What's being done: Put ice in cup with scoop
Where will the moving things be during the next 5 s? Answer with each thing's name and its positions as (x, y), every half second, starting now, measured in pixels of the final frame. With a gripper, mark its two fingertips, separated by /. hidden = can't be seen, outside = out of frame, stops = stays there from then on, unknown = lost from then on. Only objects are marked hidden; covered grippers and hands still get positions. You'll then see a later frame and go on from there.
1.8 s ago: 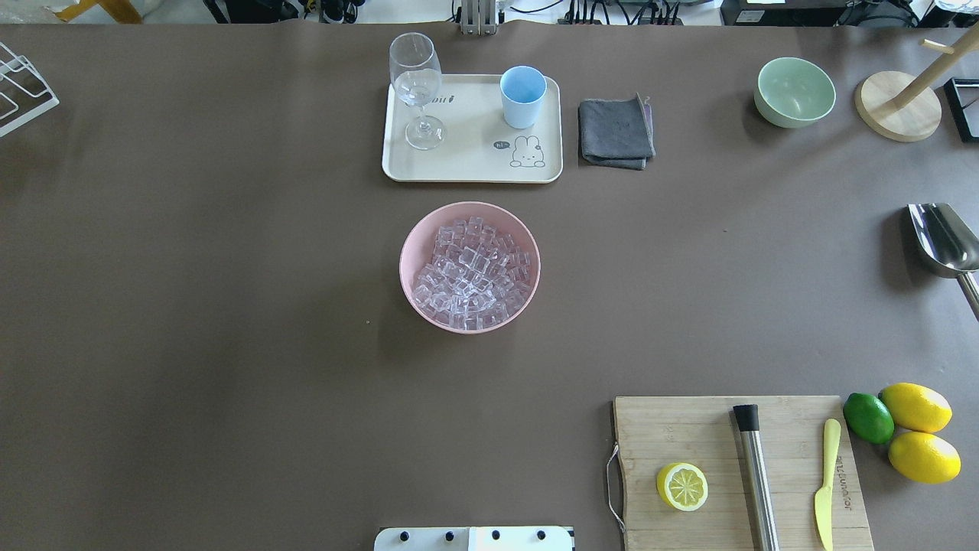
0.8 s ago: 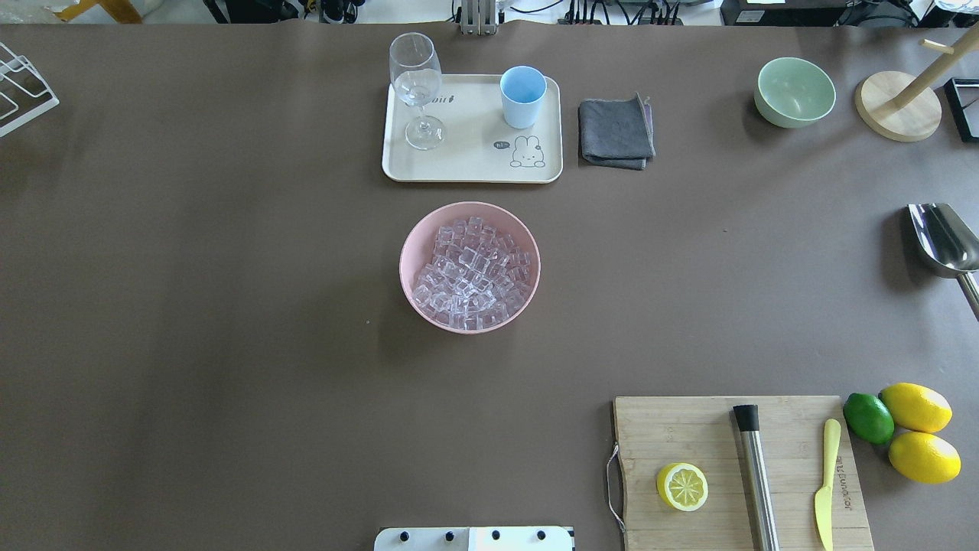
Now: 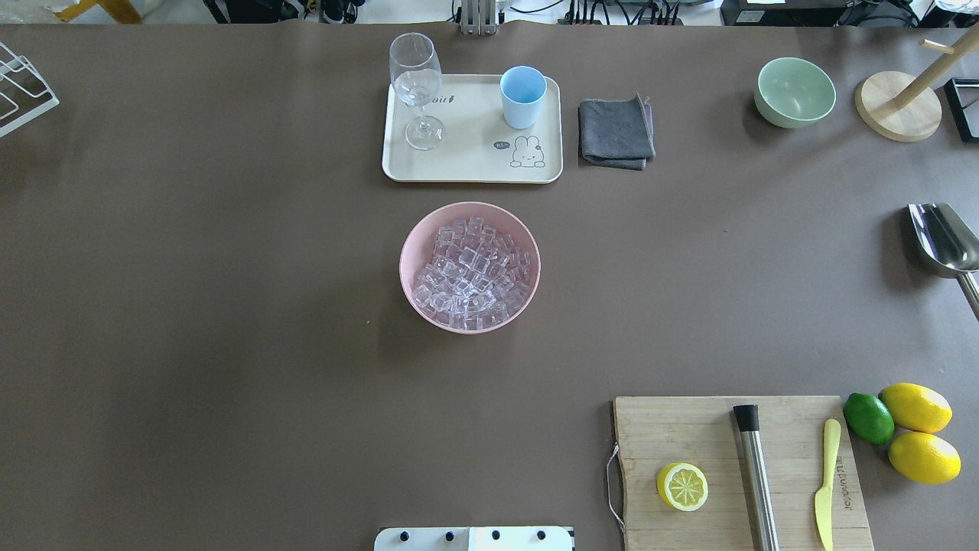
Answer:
metal ice scoop: (950, 253) (950, 253) (950, 253) (950, 253) (950, 253) (950, 253) (939, 244) (922, 231) (900, 214) (862, 189) (826, 170)
left gripper: outside outside (153, 247)/(136, 196) (210, 277)/(199, 221) (254, 290)/(250, 232) (278, 291)/(276, 233) (299, 294)/(299, 235) (321, 295)/(322, 237) (347, 301)/(350, 243) (378, 309)/(382, 253) (402, 308)/(406, 257)
right gripper: outside outside (974, 286)/(977, 295) (960, 302)/(974, 308) (951, 312)/(970, 316) (956, 317)/(967, 318) (953, 311)/(960, 312) (942, 298)/(949, 301) (928, 281)/(936, 285) (907, 252)/(916, 255) (887, 227)/(897, 229)

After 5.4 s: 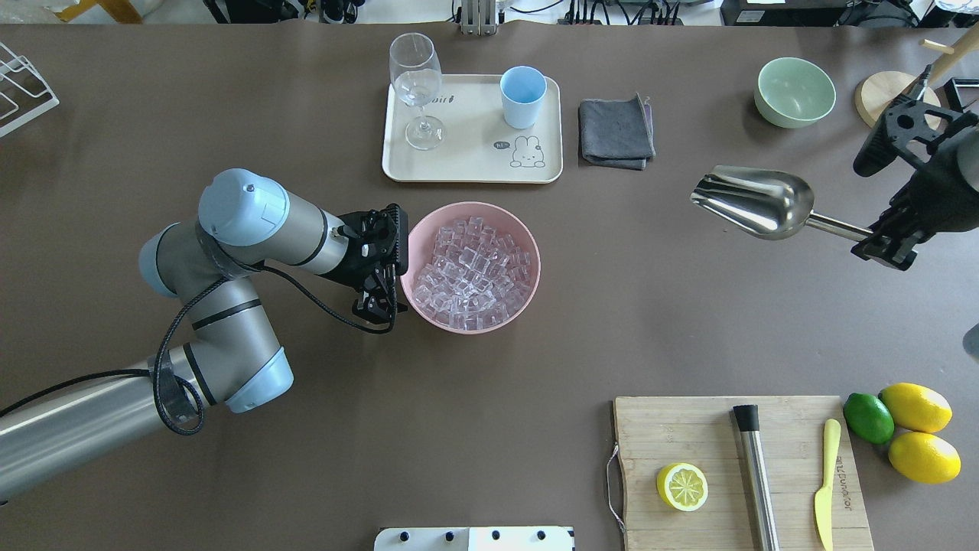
metal ice scoop: (773, 208) (692, 231) (632, 219) (577, 214) (553, 219) (551, 226) (537, 233) (522, 245) (508, 258) (502, 268) (506, 269)
right gripper: (854, 249)/(863, 246) (778, 264)/(786, 255) (697, 246)/(706, 234) (627, 230)/(632, 215) (600, 229)/(603, 211) (596, 232)/(597, 214) (578, 235)/(580, 217) (559, 245)/(560, 226) (540, 256)/(542, 238) (551, 273)/(553, 254) (563, 279)/(565, 261)

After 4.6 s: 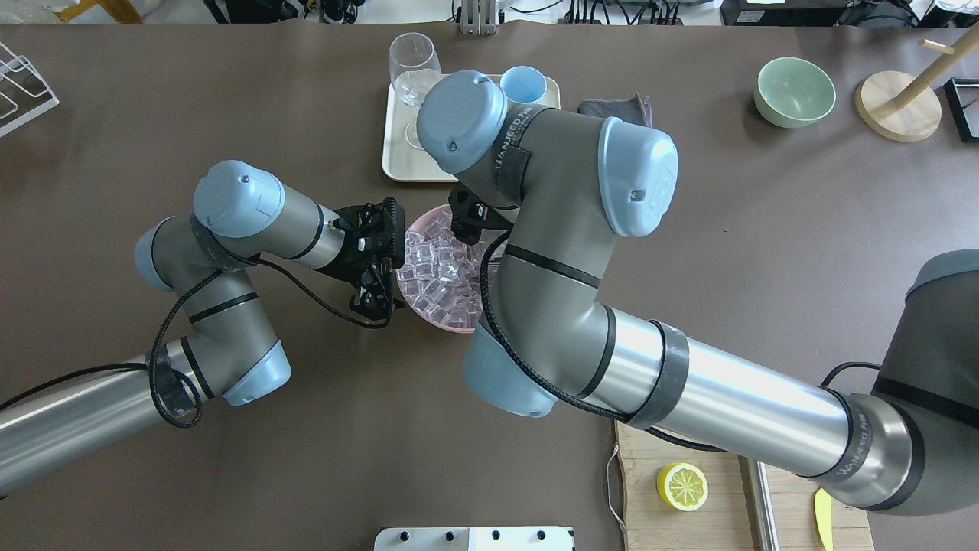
metal ice scoop: (502, 269) (506, 269) (511, 269) (514, 267) (514, 261) (515, 256) (517, 252) (519, 248) (546, 207) (571, 164) (575, 108)
clear ice cubes: (463, 269) (465, 267) (466, 265) (467, 261) (468, 255) (469, 248) (470, 241) (471, 234) (504, 191) (535, 146) (546, 89)
left gripper: (404, 303)/(405, 256) (404, 303)/(405, 256) (404, 303)/(404, 256) (404, 303)/(404, 256) (403, 303)/(404, 256) (402, 303)/(403, 256) (401, 303)/(403, 256) (401, 303)/(402, 256) (401, 303)/(402, 255) (398, 303)/(400, 253) (372, 310)/(371, 250)
right gripper: (554, 275)/(555, 257) (565, 280)/(567, 262) (575, 285)/(578, 266) (584, 287)/(587, 269) (588, 285)/(592, 268) (590, 285)/(595, 269) (591, 286)/(596, 270) (592, 286)/(598, 271) (612, 256)/(620, 242) (629, 223)/(638, 209) (616, 163)/(627, 150)

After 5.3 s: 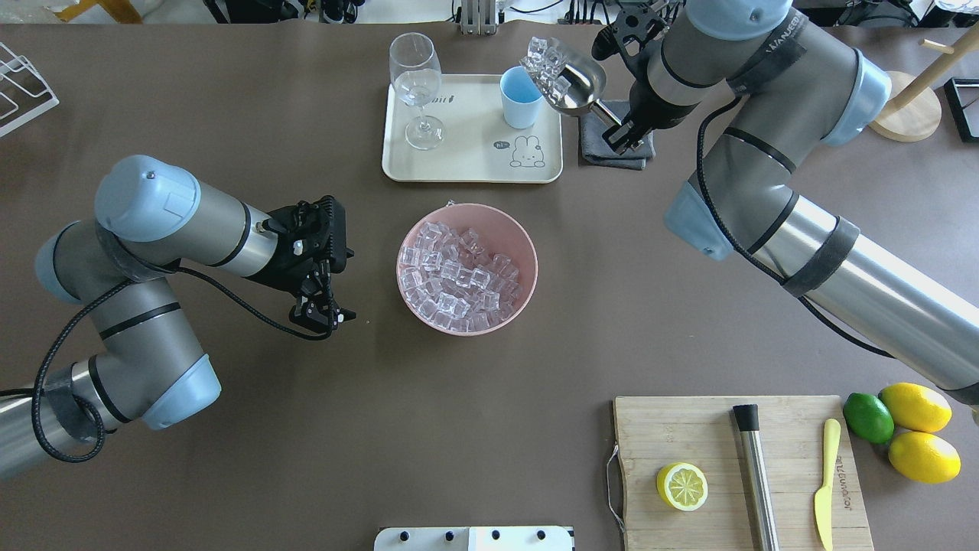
metal ice scoop: (574, 84) (571, 90) (578, 96) (582, 94) (581, 94) (576, 94) (575, 91) (599, 96) (688, 118) (778, 140) (831, 168)
clear ice cubes: (548, 67) (543, 72) (548, 86) (552, 87) (551, 89) (544, 90) (532, 90) (522, 96) stops
left gripper: (355, 315)/(352, 254) (324, 304)/(321, 243) (273, 293)/(267, 229) (127, 231)/(101, 180) outside outside outside outside outside outside outside
right gripper: (610, 136)/(621, 124) (605, 133)/(615, 120) (611, 129)/(619, 115) (611, 122)/(619, 108) (608, 115)/(615, 101) (604, 109)/(610, 95) (603, 103)/(609, 89) (626, 109)/(633, 96) (712, 144)/(722, 134) (798, 180)/(812, 173) (847, 216)/(862, 206)

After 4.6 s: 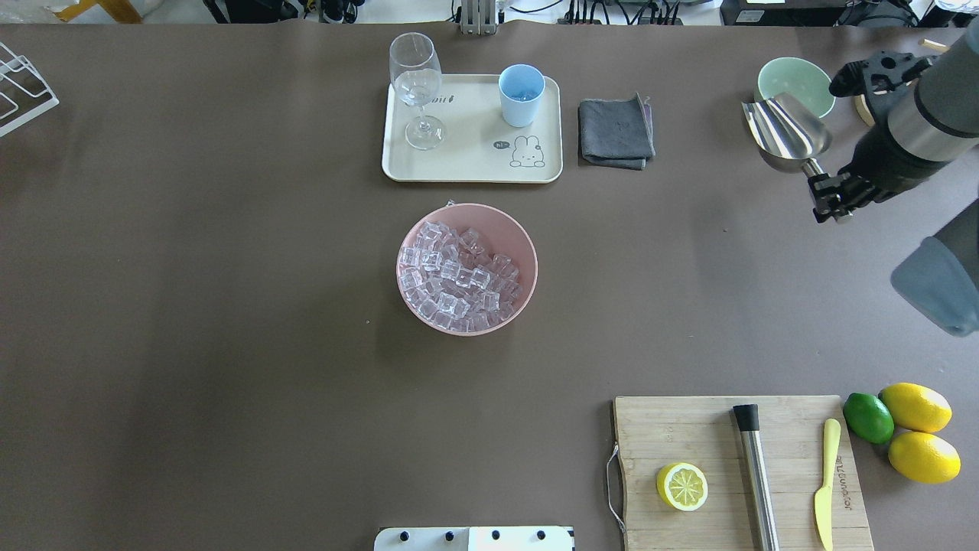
metal ice scoop: (792, 144) (838, 172) (884, 201) (928, 228) (928, 232) (918, 242) stops
right gripper: (812, 185)/(826, 179) (854, 221)/(869, 212) (896, 258)/(912, 244) (936, 293)/(953, 276) (936, 297)/(953, 280) (920, 300)/(933, 284) outside outside outside outside outside

